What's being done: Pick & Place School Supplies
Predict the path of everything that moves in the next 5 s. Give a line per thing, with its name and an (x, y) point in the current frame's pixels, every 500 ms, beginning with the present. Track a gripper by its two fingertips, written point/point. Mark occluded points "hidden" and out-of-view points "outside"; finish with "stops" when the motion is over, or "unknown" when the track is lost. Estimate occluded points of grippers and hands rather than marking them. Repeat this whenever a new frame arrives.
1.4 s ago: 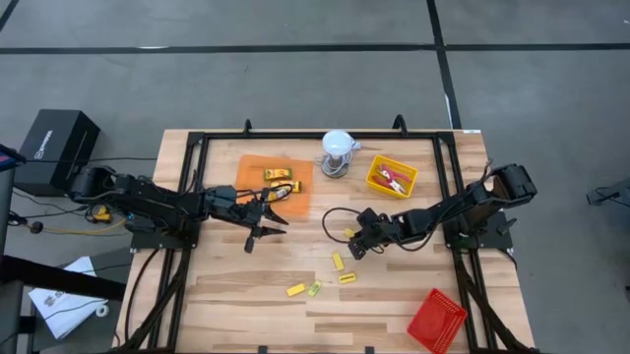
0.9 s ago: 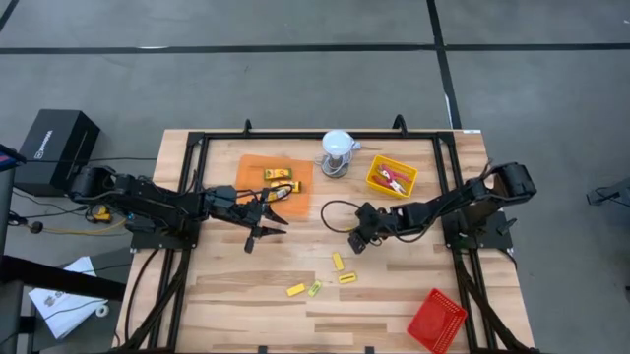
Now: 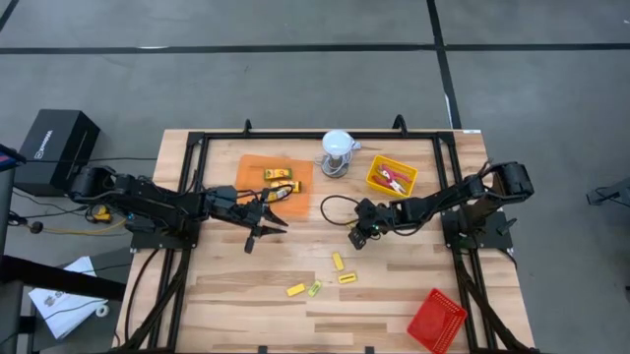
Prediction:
yellow eraser: (354, 225) (370, 255) (385, 284) (401, 310) (417, 320) (427, 326) hidden (438, 332) stops
robot's left gripper: (289, 227)/(287, 232) (288, 229)/(288, 230) (288, 229)/(288, 230) (289, 228)/(288, 229) (289, 228)/(289, 228) (289, 228)/(289, 229) (289, 226)/(288, 229) (286, 236)/(284, 240) (284, 256)/(281, 262) (295, 277)/(293, 282) (295, 279)/(295, 285)
robot's right gripper: (353, 230)/(354, 229) (342, 233)/(343, 232) (364, 284)/(365, 283) (405, 318)/(406, 317) (428, 330)/(429, 329) (429, 332)/(434, 328) (409, 334)/(416, 326) (349, 285)/(352, 277) (327, 246)/(330, 237) (318, 256)/(320, 247) (329, 255)/(332, 244)

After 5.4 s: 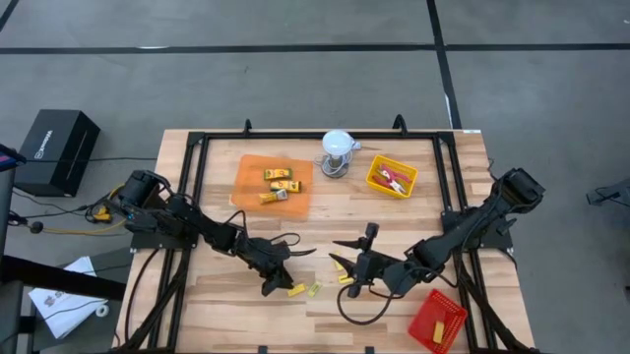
yellow eraser: (295, 290) (297, 289) (297, 289) (297, 289) (296, 285) (296, 283) (298, 276) (302, 261) (304, 252) (307, 244) (309, 245)
robot's left gripper: (293, 284)/(293, 289) (297, 293)/(297, 299) (295, 288)/(295, 294) (292, 286)/(293, 292) (292, 280)/(292, 286) (291, 282)/(291, 285) (294, 282)/(293, 283) (306, 254)/(306, 256) (305, 247)/(305, 249) (309, 242)/(308, 244) (311, 242)/(310, 244)
robot's right gripper: (330, 253)/(333, 242) (330, 255)/(333, 244) (331, 256)/(334, 246) (331, 256)/(334, 246) (331, 256)/(334, 246) (331, 256)/(334, 246) (331, 256)/(334, 245) (330, 255)/(334, 243) (317, 261)/(319, 245) (313, 256)/(314, 243) (312, 255)/(313, 241)

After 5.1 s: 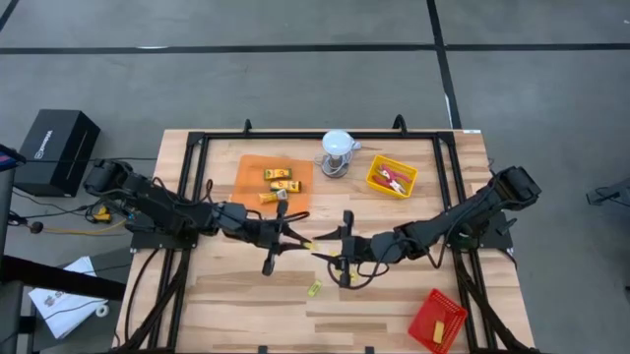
robot's right gripper: (312, 254)/(313, 240) (312, 253)/(313, 240) (312, 254)/(313, 241) (312, 250)/(313, 244) (312, 245)/(312, 244) (316, 241)/(316, 240) (359, 260)/(360, 258) (403, 280)/(404, 278) (413, 284)/(413, 283) (435, 303)/(435, 302) (435, 319)/(436, 317)

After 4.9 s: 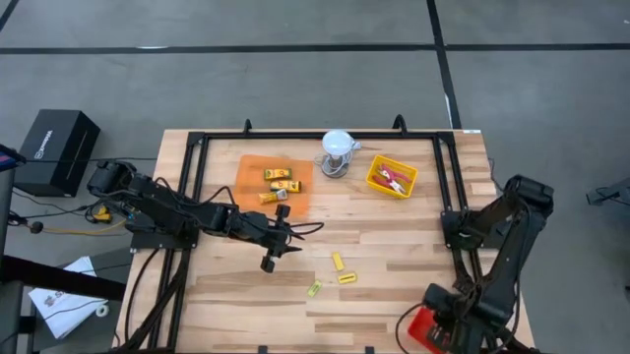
robot's left gripper: (305, 240)/(302, 248) (304, 241)/(302, 250) (304, 241)/(302, 250) (302, 253)/(299, 261) (304, 252)/(302, 260) (297, 232)/(296, 239) stops
robot's right gripper: (437, 317)/(437, 315) (434, 319)/(439, 311) (422, 316)/(429, 306) (364, 278)/(369, 267) (346, 245)/(350, 238) (337, 243)/(339, 237) (340, 253)/(341, 248) (343, 257)/(345, 252) (343, 263)/(344, 258) (341, 264)/(342, 259) (329, 270)/(330, 265)

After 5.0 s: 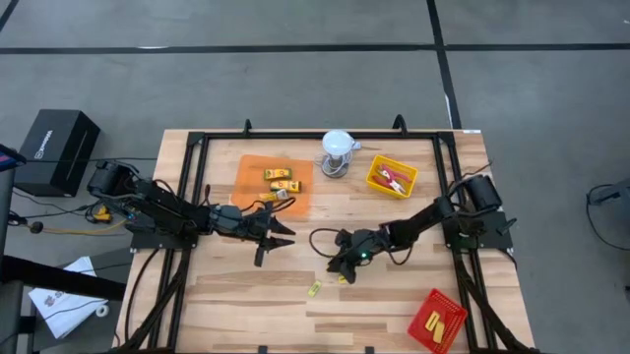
yellow eraser: hidden hidden (341, 269) (343, 262) (346, 258) stops
robot's right gripper: (329, 270)/(330, 265) (337, 262)/(339, 256) (335, 269)/(336, 264) (339, 266)/(341, 261) (342, 264)/(344, 259) (344, 263)/(346, 258) (348, 263)/(350, 258) (349, 263)/(351, 257) (348, 261)/(351, 255) (350, 257)/(353, 251) (352, 253)/(354, 250)

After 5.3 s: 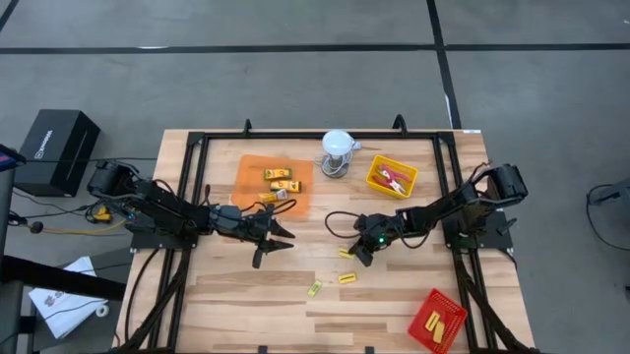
yellow eraser: (346, 254) (346, 254) (346, 254) (345, 250) (345, 244) (343, 244) (340, 245) (344, 250) (376, 273) (408, 296) (434, 315)
robot's right gripper: (353, 253)/(353, 253) (345, 245)/(346, 242) (343, 258)/(345, 252) (345, 256)/(347, 251) (345, 249)/(347, 244) (346, 247)/(348, 242) (348, 243)/(349, 242) (336, 251)/(336, 250) (345, 269)/(346, 267) (408, 297)/(409, 296) (437, 323)/(438, 322)

